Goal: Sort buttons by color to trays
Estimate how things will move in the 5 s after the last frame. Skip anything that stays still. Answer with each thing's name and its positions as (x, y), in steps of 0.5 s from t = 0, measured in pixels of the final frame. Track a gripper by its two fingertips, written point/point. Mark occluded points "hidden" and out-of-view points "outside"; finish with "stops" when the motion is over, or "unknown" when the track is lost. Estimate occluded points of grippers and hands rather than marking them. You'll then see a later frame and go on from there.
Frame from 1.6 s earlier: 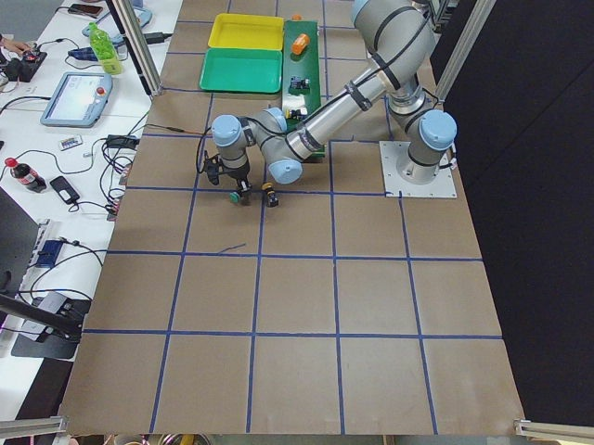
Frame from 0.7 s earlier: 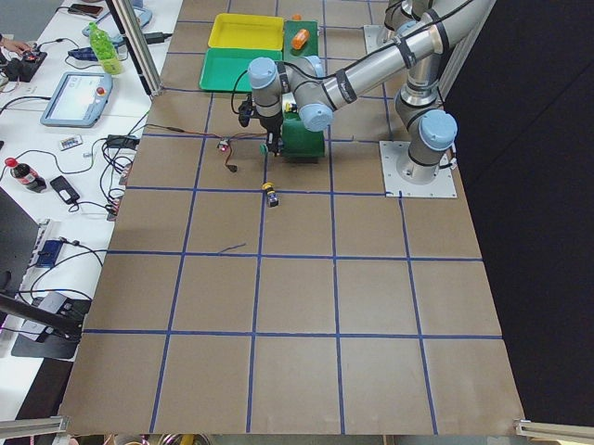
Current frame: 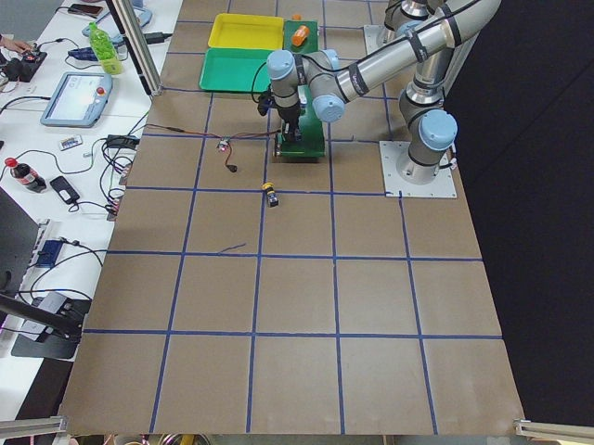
yellow push button: (270, 195) (270, 195) (270, 195) (270, 195) (270, 195) (269, 195) (269, 195) (268, 194) (267, 193) (266, 192) (267, 173)
green push button: hidden hidden hidden hidden (298, 62) (298, 60) (298, 57) (298, 55) (298, 52) (298, 49) (278, 46)
yellow push button: hidden hidden (296, 97) (296, 94) (296, 90) (296, 87) (296, 84) (296, 81) (296, 78) (296, 75) hidden
orange cylinder: (300, 35) (300, 33) (301, 31) (300, 29) (300, 27) (300, 25) (300, 23) (300, 22) hidden hidden hidden
robot's left gripper: (293, 142)/(296, 132) (293, 142)/(298, 124) (278, 153)/(281, 133) (270, 179)/(279, 158) (269, 194)/(282, 175) (269, 199)/(283, 180) (266, 201)/(280, 182) (265, 200)/(279, 181) (264, 201)/(277, 184) (266, 197)/(271, 191) (266, 185)/(269, 178)
robot's right gripper: outside outside (294, 25)/(294, 13) (302, 48)/(301, 35) (303, 51)/(302, 39) (300, 48)/(299, 36) (299, 50)/(299, 38) (299, 51)/(298, 39) (300, 54)/(299, 42) (300, 54)/(299, 48) (284, 47)/(284, 43)

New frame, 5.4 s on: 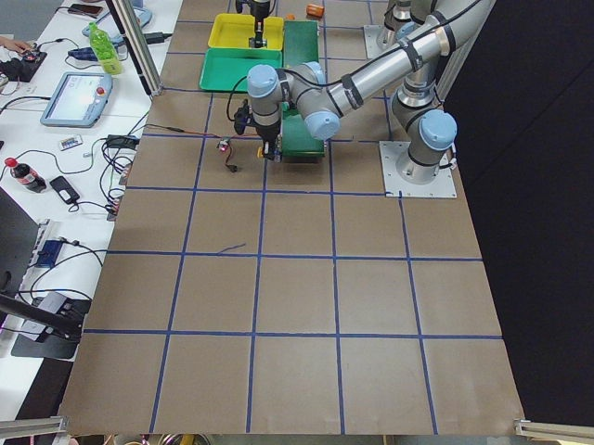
green push button: hidden hidden hidden hidden hidden (293, 87) (293, 84) (293, 81) (293, 78) (293, 75) (293, 72)
yellow push button: (268, 153) (284, 144) (299, 136) (299, 131) (299, 127) (299, 122) (299, 118) (299, 115) (299, 111) (299, 108) (299, 104)
green push button: (257, 43) (248, 55) (240, 67) stops
yellow push button: hidden hidden hidden hidden hidden (296, 57) (295, 54) (283, 45) (269, 38) (265, 38) (260, 39)
robot's left gripper: (271, 160)/(272, 153) (289, 139)/(289, 132) (301, 140)/(301, 131) (295, 141)/(295, 121) (284, 118)/(284, 97) (284, 102)/(285, 82) (287, 87)/(289, 68) (292, 89)/(293, 70) stops
robot's right gripper: (259, 48)/(259, 44) (252, 51)/(252, 43) (266, 38)/(266, 26) (292, 35)/(291, 22) (298, 42)/(297, 30) (300, 52)/(298, 40) (300, 59)/(299, 48) (298, 56)/(297, 51) (269, 43)/(269, 38) (256, 37)/(256, 32) (258, 35)/(259, 25)

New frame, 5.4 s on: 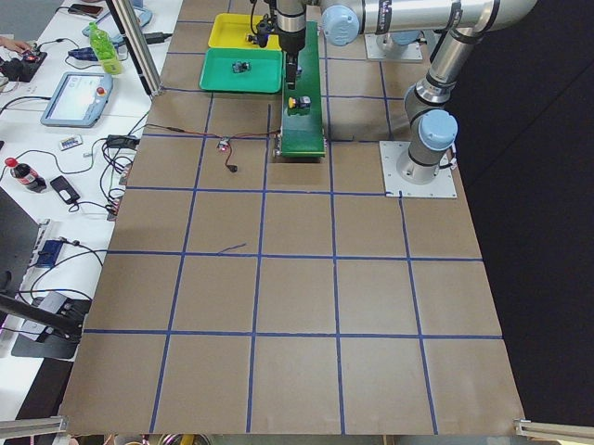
green push button: (293, 70) (293, 67) (293, 64) hidden hidden hidden (257, 51) (259, 57) (261, 65) stops
yellow push button: (299, 102) (299, 99) (299, 96) (299, 93) (299, 89) (299, 86) (299, 83) (299, 80) (299, 77) (299, 74) (299, 71)
robot's right gripper: (277, 35)/(276, 24) (306, 42)/(299, 32) (309, 54)/(300, 44) (302, 62)/(292, 52) (295, 63)/(286, 53) (290, 61)/(286, 56) (265, 56)/(261, 50) (253, 57)/(249, 49) (267, 48)/(260, 37) (292, 41)/(287, 30) (300, 44)/(299, 33)

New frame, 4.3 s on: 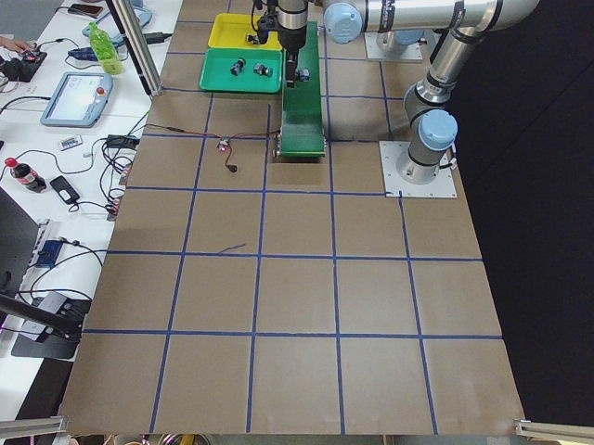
yellow push button: (299, 75) (299, 72) (299, 69) (299, 67) hidden hidden hidden (255, 38) stops
robot's right gripper: (279, 41)/(272, 30) (299, 43)/(296, 32) (301, 47)/(301, 35) (304, 59)/(305, 47) (303, 65)/(304, 53) (302, 68)/(303, 58) (288, 59)/(288, 54) (260, 42)/(261, 37) (254, 30)/(256, 23) outside outside

